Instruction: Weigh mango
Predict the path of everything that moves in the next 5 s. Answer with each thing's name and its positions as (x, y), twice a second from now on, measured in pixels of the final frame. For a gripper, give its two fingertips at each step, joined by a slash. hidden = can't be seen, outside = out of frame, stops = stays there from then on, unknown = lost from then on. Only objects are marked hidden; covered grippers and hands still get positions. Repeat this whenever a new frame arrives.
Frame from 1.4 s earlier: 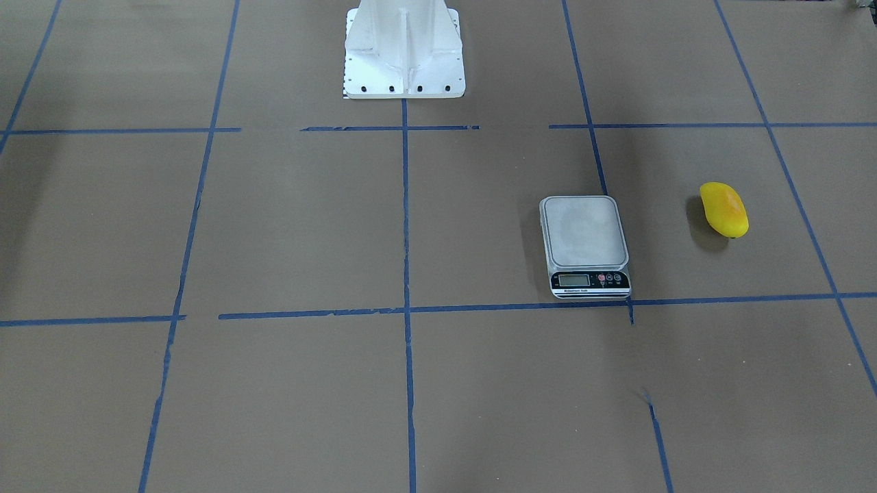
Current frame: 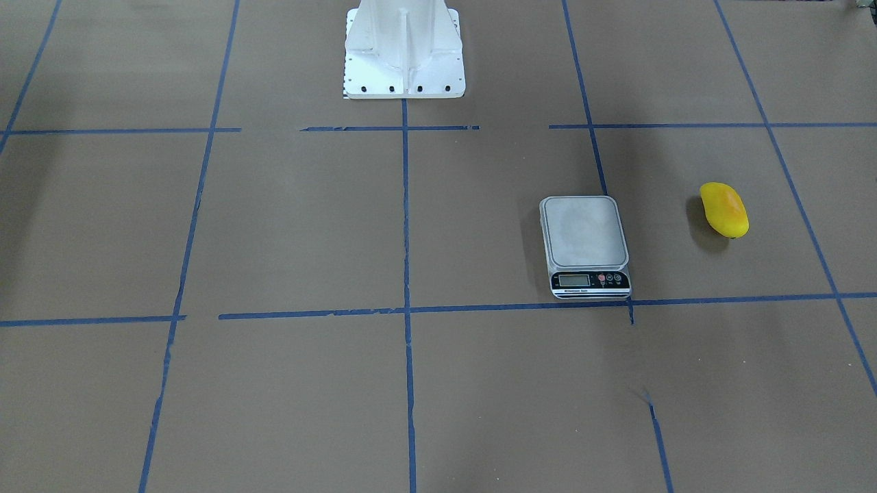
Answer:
yellow mango: (724, 210) (722, 210) (721, 210) (702, 212) (663, 217) (625, 222) (599, 225) (594, 227) stops
robot's left gripper: outside (800, 210)/(755, 209) (743, 219)/(701, 221) (730, 218)/(699, 220) (696, 222)/(669, 227) (646, 234)/(618, 241) (609, 235)/(581, 241) (605, 233)/(572, 239) (691, 236)/(645, 240) (871, 210)/(817, 207) outside

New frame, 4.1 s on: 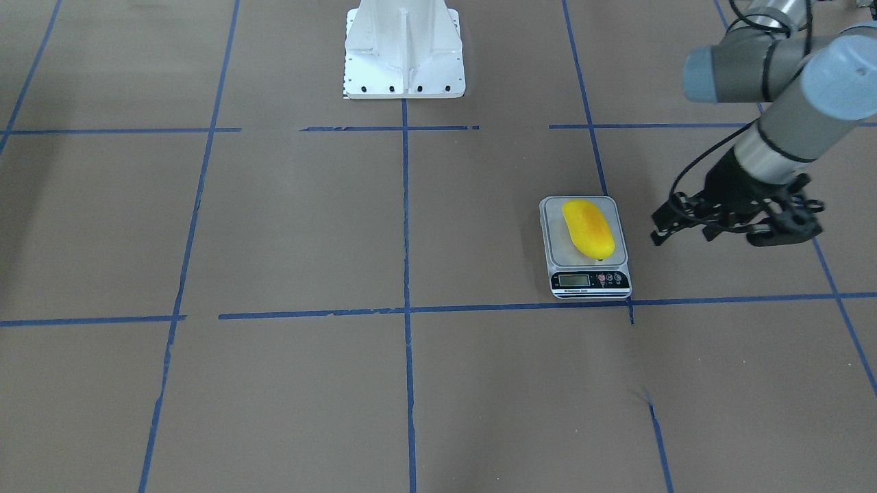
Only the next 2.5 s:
robot's left gripper: (709, 236)/(662, 239) outside/(836, 202) outside outside outside outside

